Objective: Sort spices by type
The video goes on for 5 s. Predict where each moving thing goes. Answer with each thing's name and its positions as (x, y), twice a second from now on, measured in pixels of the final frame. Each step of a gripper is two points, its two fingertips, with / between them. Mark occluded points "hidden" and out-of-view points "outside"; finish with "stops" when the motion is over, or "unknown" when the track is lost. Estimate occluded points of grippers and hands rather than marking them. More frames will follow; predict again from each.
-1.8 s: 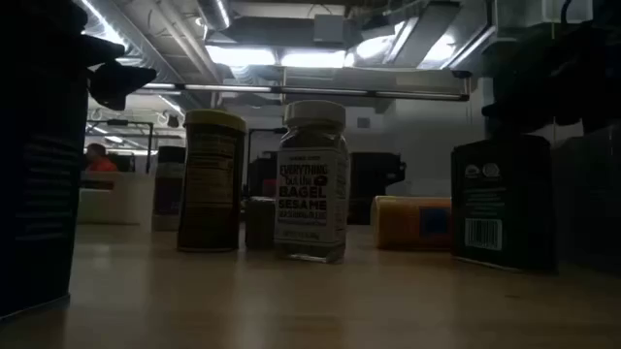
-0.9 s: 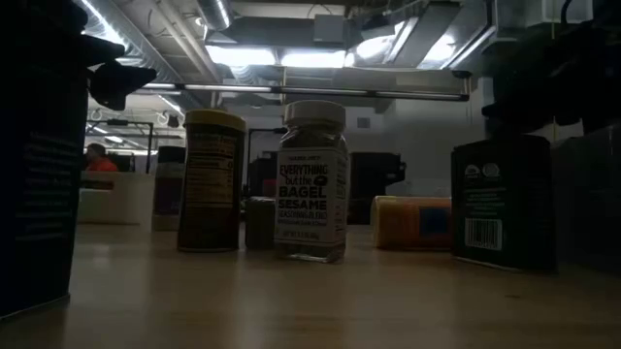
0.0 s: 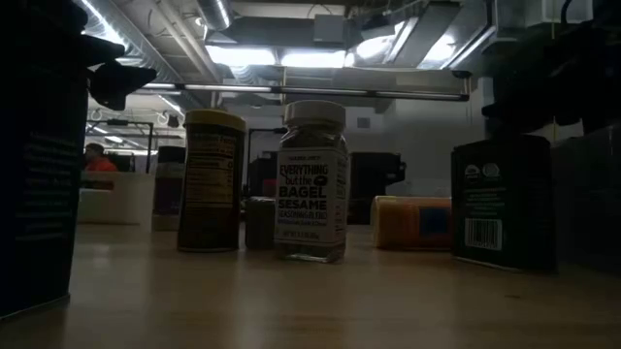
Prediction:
robot's left gripper: (153, 77)/(123, 56) (154, 64)/(124, 35) (163, 46)/(153, 15) (200, 37)/(207, 15) (180, 107)/(197, 96) (180, 131)/(200, 125) (178, 131)/(200, 124) (174, 137)/(195, 130) (172, 153)/(192, 151) (171, 146)/(192, 141) (171, 142)/(194, 138)
robot's right gripper: (502, 104)/(484, 116) (502, 104)/(484, 116) (499, 92)/(482, 111) stops

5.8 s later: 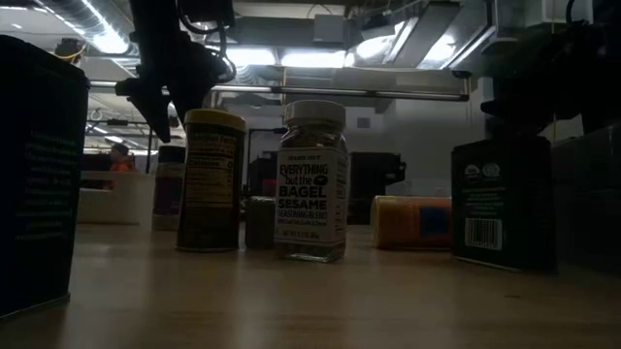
purple-label spice jar with black lid: (169, 188) (177, 180) (185, 171) (223, 142) hidden (189, 178) hidden hidden hidden hidden hidden
robot's left gripper: (169, 144)/(192, 141) (163, 166)/(187, 164) (167, 164)/(184, 163) (220, 110)/(235, 102) (201, 121)/(217, 119) (182, 159)/(199, 158) (185, 171)/(202, 169) (186, 172)/(205, 168) (188, 170)/(206, 167) (187, 171)/(206, 167) (204, 167)/(223, 161)

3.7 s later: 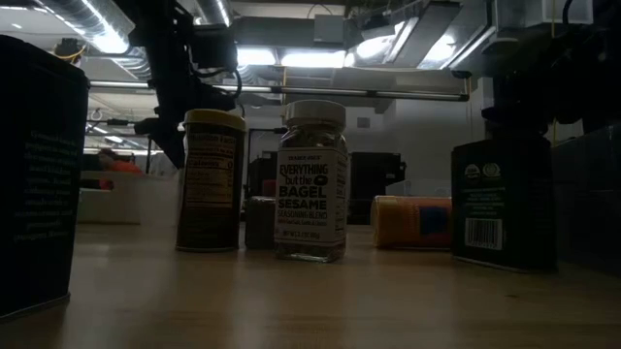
robot's left gripper: (186, 172)/(206, 168) (187, 170)/(206, 167) (193, 170)/(212, 165) (214, 164)/(232, 157) (280, 114)/(290, 107) (313, 114)/(320, 109) (293, 166)/(288, 168) (288, 173)/(283, 176) (290, 186)/(285, 190) (290, 190)/(285, 194) (296, 185)/(290, 189)

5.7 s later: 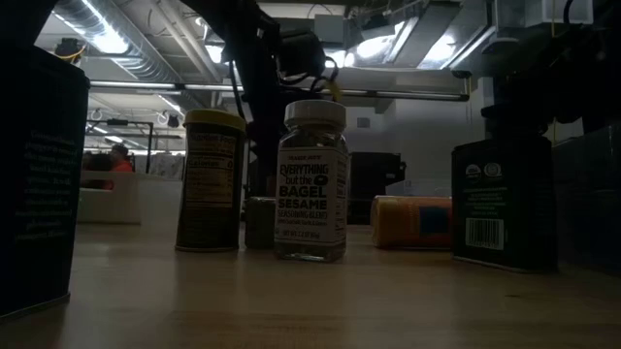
small red spice tin: hidden hidden hidden hidden hidden hidden hidden hidden (226, 111) (188, 111) (158, 140)
robot's left gripper: (295, 177)/(287, 184) (297, 176)/(291, 182) (300, 175)/(294, 182) (301, 174)/(295, 181) (301, 172)/(300, 180) (301, 176)/(300, 180) (301, 187)/(298, 191) (300, 166)/(300, 168) (247, 103)/(250, 102) (185, 99)/(196, 103) (157, 123)/(170, 129)

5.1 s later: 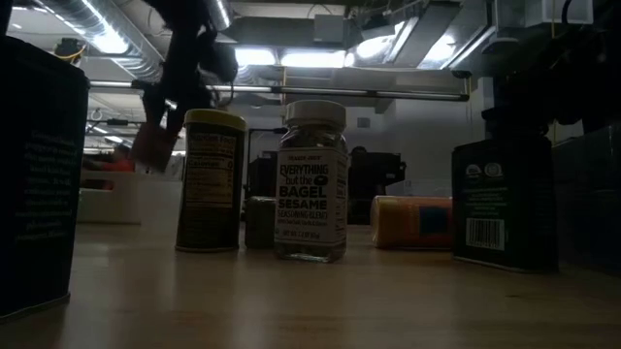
small red spice tin: (153, 147) (153, 182) (152, 189) hidden hidden hidden hidden hidden hidden hidden hidden
robot's left gripper: (153, 135)/(166, 142) (150, 171)/(165, 178) (149, 174)/(168, 181) (147, 165)/(165, 173) (125, 135)/(141, 138) (109, 86)/(133, 78) (44, 43)/(64, 19) outside outside outside outside

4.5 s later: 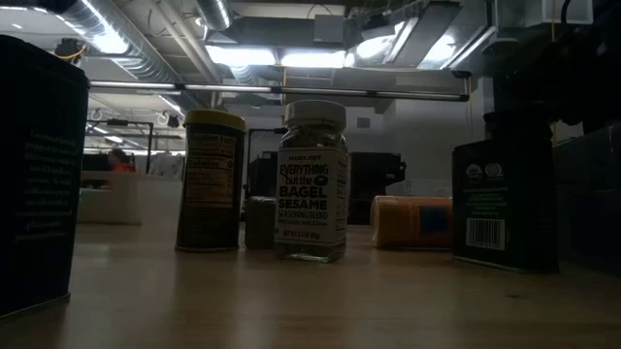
dark red spice tin: hidden hidden hidden hidden (104, 87) (113, 119) (122, 152) (129, 177) hidden hidden hidden
robot's left gripper: outside outside outside (11, 88)/(34, 77) (90, 83)/(115, 79) (127, 115)/(148, 117) (122, 140)/(143, 145) (125, 171)/(149, 174) (124, 169)/(153, 173) (152, 128)/(178, 124) (201, 82)/(218, 61)

